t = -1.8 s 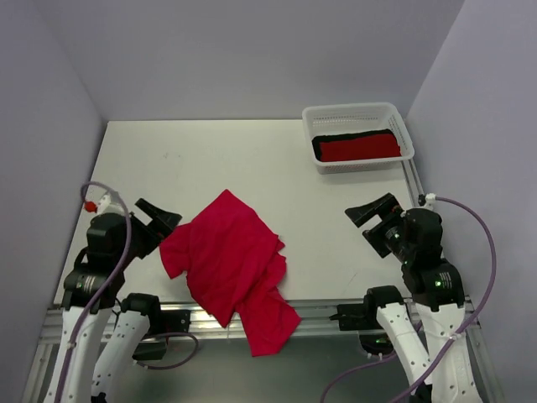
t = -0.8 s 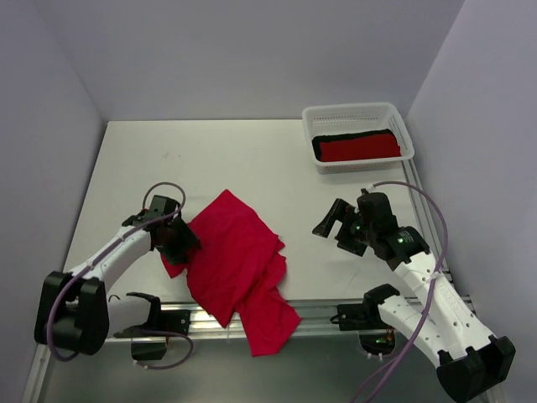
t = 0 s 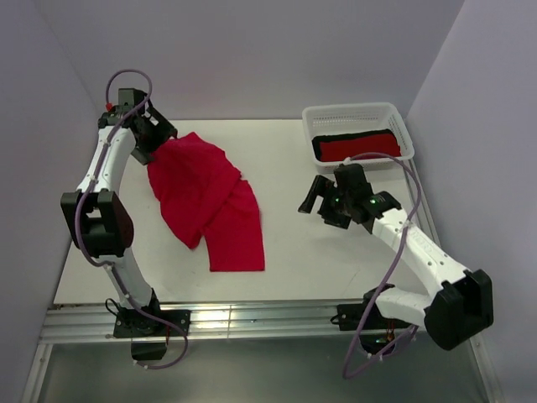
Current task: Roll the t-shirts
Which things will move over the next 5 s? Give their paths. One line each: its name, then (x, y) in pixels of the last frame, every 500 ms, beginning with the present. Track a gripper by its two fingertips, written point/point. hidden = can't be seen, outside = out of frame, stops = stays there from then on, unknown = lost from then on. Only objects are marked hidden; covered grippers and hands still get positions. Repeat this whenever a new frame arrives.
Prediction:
crimson t-shirt: (207, 197) (209, 196) (208, 195) (207, 195) (207, 195) (207, 194) (213, 194) (222, 203) (225, 209) stops
white plastic basket: (357, 137) (357, 137) (368, 132) stops
rolled dark red t-shirt: (360, 149) (360, 149) (370, 143) stops
rolled black t-shirt: (353, 142) (353, 142) (363, 137) stops
robot's left gripper: (157, 159)/(176, 139) (186, 193)/(210, 177) (192, 205)/(215, 191) (198, 201)/(219, 188) (201, 196)/(219, 185) (204, 195)/(215, 189) (206, 172)/(206, 172) (160, 213)/(165, 208) (146, 227)/(168, 206) (163, 208)/(183, 195) (162, 206)/(163, 206)
robot's right gripper: (300, 210)/(324, 220) (279, 161)/(302, 171) (301, 133)/(320, 146) (260, 204)/(282, 208) (262, 249)/(279, 250) (267, 257)/(268, 258) (288, 242)/(288, 242) (312, 247)/(312, 247) (320, 248)/(320, 248) stops

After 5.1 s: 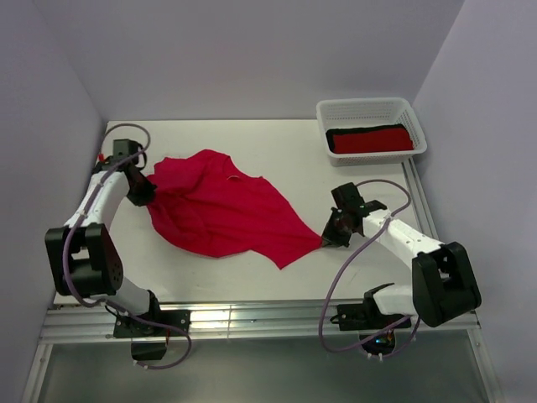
crimson t-shirt: (224, 208) (224, 207) (237, 209) (259, 210) (259, 210) (259, 210) (259, 210) (259, 202) (262, 190) (259, 204) (250, 229)
robot's left gripper: (150, 202)/(150, 202) (120, 226)/(136, 201) (147, 243)/(160, 223) (173, 236)/(182, 226) (174, 248)/(185, 238) (177, 264)/(186, 253) (185, 257)/(185, 257) (174, 216)/(174, 216) (140, 170)/(140, 170) (36, 172)/(36, 172) (126, 184)/(126, 184)
robot's right gripper: (323, 245)/(323, 245) (337, 220)/(337, 220) (357, 216)/(357, 216) (377, 216)/(377, 216) (376, 215)/(376, 215) (375, 214)/(375, 214) (374, 213)/(374, 213) (369, 203)/(369, 203) (370, 138)/(370, 138) (429, 112)/(429, 112) (315, 90)/(315, 90)

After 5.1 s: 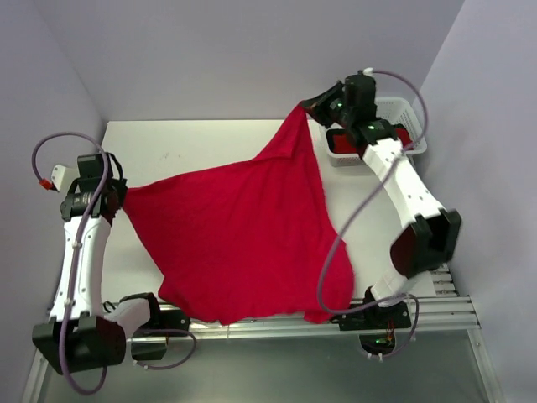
crimson t-shirt: (248, 235) (243, 210) (243, 206) (243, 206) (243, 206) (243, 206) (243, 205) (243, 204) (243, 204) (242, 203) (240, 201)
robot's left gripper: (119, 190)/(119, 190) (129, 178)/(129, 178) (106, 154)/(117, 130) (133, 234)/(146, 209) (140, 247)/(155, 225) (139, 240)/(155, 221) (139, 230)/(155, 212) (138, 230)/(155, 212) (134, 230)/(152, 209) (135, 256)/(154, 234) (144, 273)/(155, 259)
robot's right gripper: (302, 103)/(302, 103) (274, 88)/(274, 89) (285, 79)/(294, 98) (316, 157)/(330, 170) (332, 253)/(343, 261) (339, 267)/(347, 272) (337, 268)/(344, 273) (337, 271)/(345, 277) (338, 275)/(347, 281) (339, 271)/(339, 271) (333, 232)/(333, 232)

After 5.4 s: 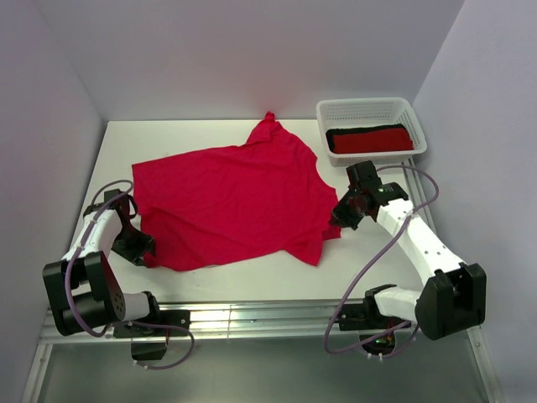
crimson t-shirt: (238, 200) (237, 198) (236, 196) (235, 194) (232, 192) (232, 192) (230, 194) (229, 192) (229, 190) stops
robot's left gripper: (147, 265)/(154, 257) (153, 265)/(158, 258) (158, 260)/(158, 260) (159, 251)/(159, 251) (154, 258)/(154, 258) (147, 255)/(147, 255) (150, 267)/(150, 267) (144, 260)/(144, 260) (143, 254)/(143, 254) (142, 246)/(142, 246) (142, 238)/(142, 238)
robot's right gripper: (331, 222)/(331, 222) (329, 212)/(329, 212) (331, 195)/(331, 195) (327, 182)/(327, 182) (323, 168)/(323, 168) (324, 188)/(324, 188) (328, 191)/(328, 191) (323, 173)/(323, 173) (319, 167)/(319, 167) (315, 162)/(315, 162) (310, 153)/(310, 153)

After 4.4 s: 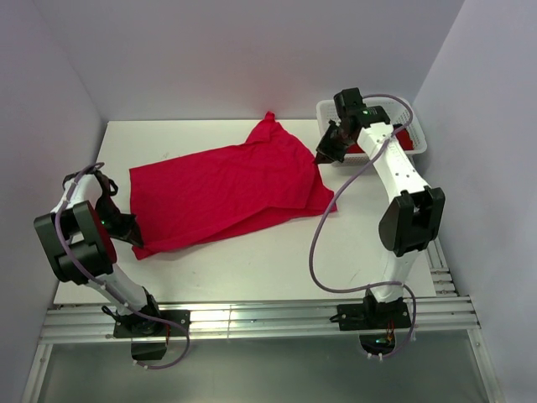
robot's left gripper: (142, 247)/(142, 247) (142, 239)/(142, 239) (145, 238)/(145, 238) (144, 235)/(144, 235) (144, 235)/(144, 235) (145, 236)/(145, 236) (143, 237)/(150, 228) (127, 223)/(142, 199) (156, 211)/(179, 193) (167, 239)/(187, 218) (162, 236)/(177, 212)
robot's right gripper: (315, 162)/(315, 162) (311, 152)/(311, 152) (308, 152)/(308, 152) (303, 149)/(303, 149) (298, 142)/(298, 142) (294, 135)/(294, 135) (288, 125)/(296, 133) (288, 158)/(295, 165) (250, 208)/(250, 208) (222, 223)/(222, 223) (223, 220)/(223, 220)

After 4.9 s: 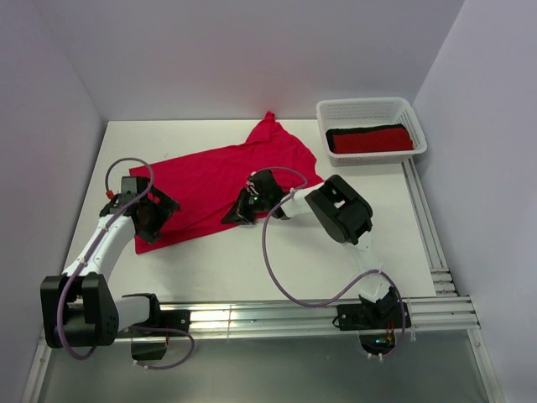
robot's left gripper: (162, 234)/(178, 210) (168, 237)/(172, 229) (164, 238)/(166, 234) (162, 238)/(167, 227) (167, 231)/(167, 231) (156, 217)/(164, 206) (144, 211)/(158, 194) (154, 243)/(167, 224) (206, 201)/(222, 187) (245, 199)/(262, 189) (254, 205)/(270, 196)
robot's right gripper: (223, 221)/(223, 221) (223, 220)/(223, 220) (223, 219)/(223, 219) (225, 218)/(225, 218) (225, 218)/(225, 218) (225, 218)/(225, 218) (226, 218)/(226, 218) (236, 198)/(240, 200) (292, 159)/(302, 168) (290, 171)/(299, 179) (286, 177)/(295, 184)

